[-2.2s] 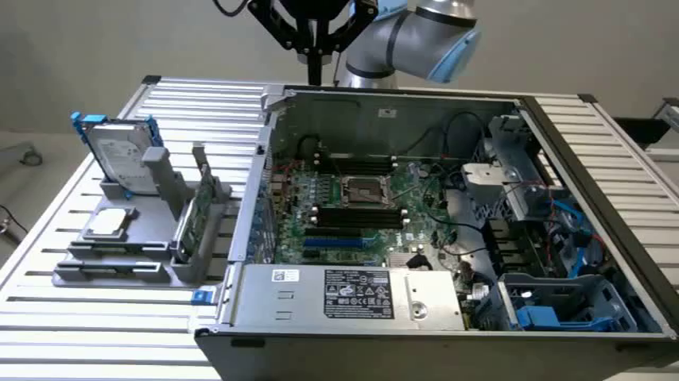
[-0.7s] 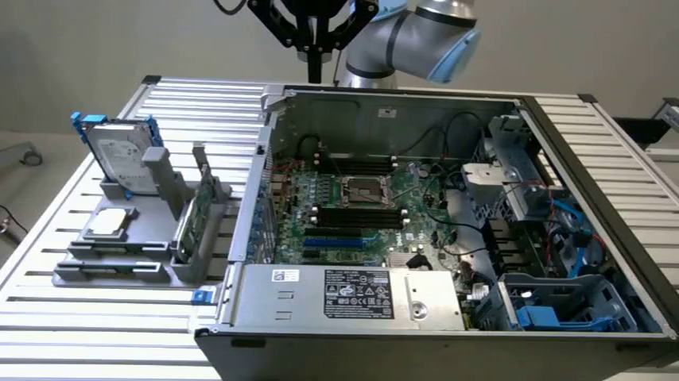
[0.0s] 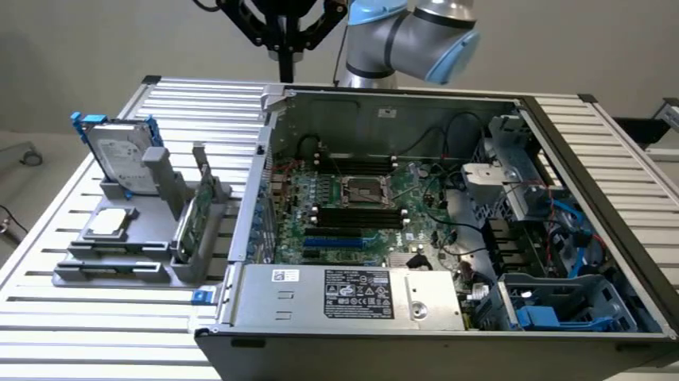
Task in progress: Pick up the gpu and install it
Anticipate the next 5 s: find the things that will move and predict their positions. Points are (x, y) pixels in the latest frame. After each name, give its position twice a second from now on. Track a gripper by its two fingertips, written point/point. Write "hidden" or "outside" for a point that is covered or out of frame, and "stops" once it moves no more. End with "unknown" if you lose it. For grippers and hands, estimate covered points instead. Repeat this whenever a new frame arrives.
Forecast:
gripper: (286, 79)/(285, 79) (265, 80)/(265, 80) (246, 83)/(245, 83) (232, 87)/(232, 87) (224, 90)/(223, 90) (214, 93)/(213, 93) (198, 98)/(198, 98) (194, 102)/(193, 101) (191, 104)/(191, 104) (185, 107)/(184, 107) (179, 110)/(179, 110)

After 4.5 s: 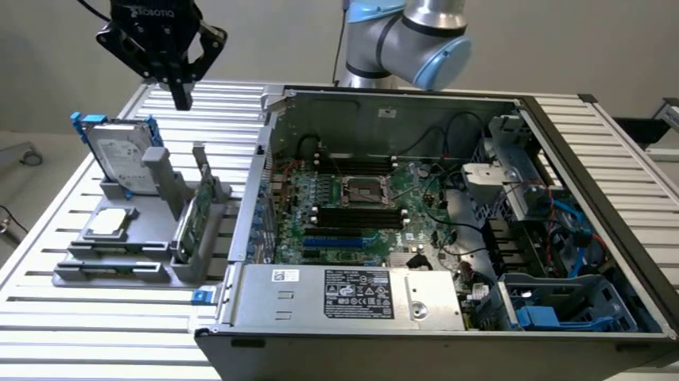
gripper: (185, 107)/(184, 107) (179, 110)/(179, 110) (174, 111)/(174, 111) (174, 112)/(173, 112) (174, 112)/(173, 112) (174, 112)/(173, 112) (183, 112)/(164, 112) (186, 114)/(159, 114) (184, 120)/(158, 120) (185, 126)/(159, 126) (185, 132)/(159, 132)

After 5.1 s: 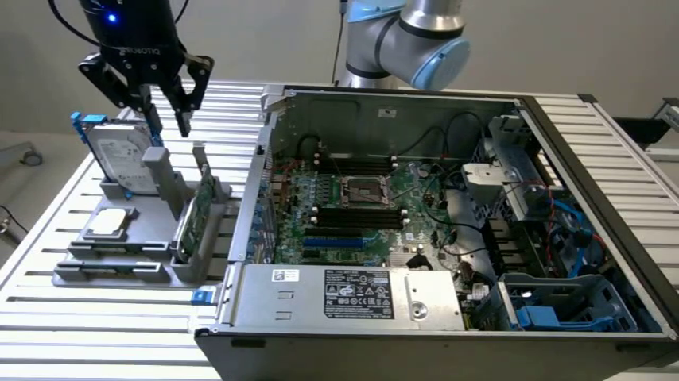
gripper: (186, 134)/(159, 134) (185, 140)/(159, 140) (180, 145)/(155, 145) (180, 152)/(155, 152) (184, 158)/(159, 159) (187, 165)/(163, 165) (189, 171)/(165, 171) (191, 178)/(166, 178) (193, 185)/(169, 185) (195, 191)/(172, 192) (197, 196)/(174, 196)

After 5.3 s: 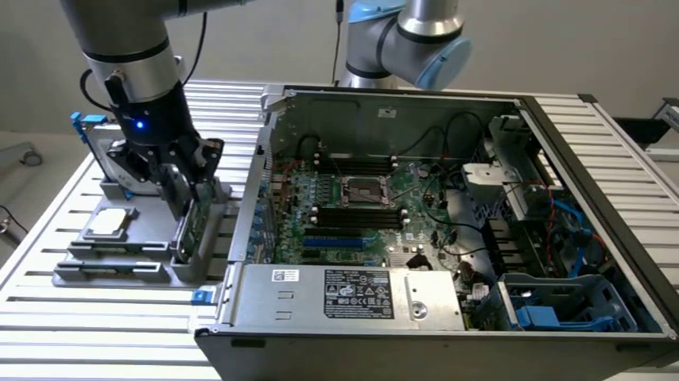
gripper: (198, 198)/(175, 198) (200, 202)/(177, 203) (202, 206)/(179, 207) (202, 209)/(180, 209) (202, 209)/(180, 209) (203, 209)/(181, 209) (203, 209)/(181, 209) (200, 210)/(184, 210) stops

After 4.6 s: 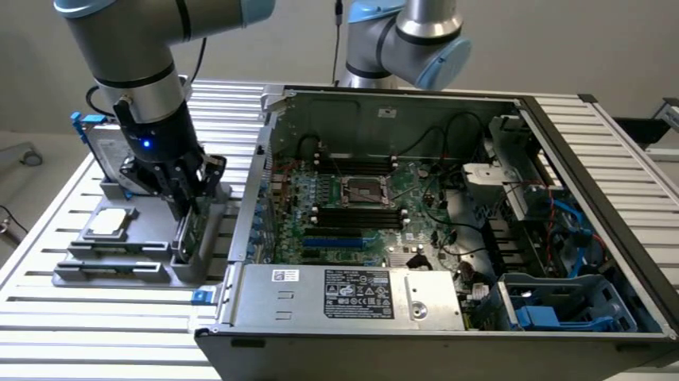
green graphics card: (192, 216) (190, 212) (189, 209) (187, 205) (185, 200) (180, 189) (177, 178) (178, 168) (184, 158) (197, 150) (210, 142)
gripper: (198, 210)/(187, 210) (198, 210)/(187, 210) (198, 209)/(186, 209) (195, 201)/(183, 201) (191, 190)/(178, 190) (186, 179)/(174, 179) (182, 167)/(169, 166) (180, 153)/(166, 153) (190, 140)/(176, 140) (203, 125)/(188, 125) (215, 117)/(200, 117)

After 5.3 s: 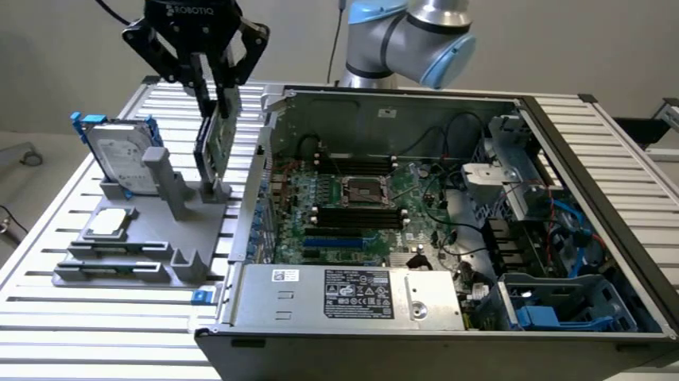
green graphics card: (217, 138) (235, 138) (253, 138) (272, 141) (290, 146) (307, 151) (322, 156) (336, 160) (350, 164) (364, 168) (367, 169)
gripper: (223, 114)/(208, 114) (242, 112)/(227, 111) (261, 113)/(247, 113) (281, 115)/(266, 114) (301, 119)/(286, 118) (316, 125)/(301, 125) (329, 132)/(315, 132) (348, 139)/(334, 139) (366, 145)/(353, 145) stops

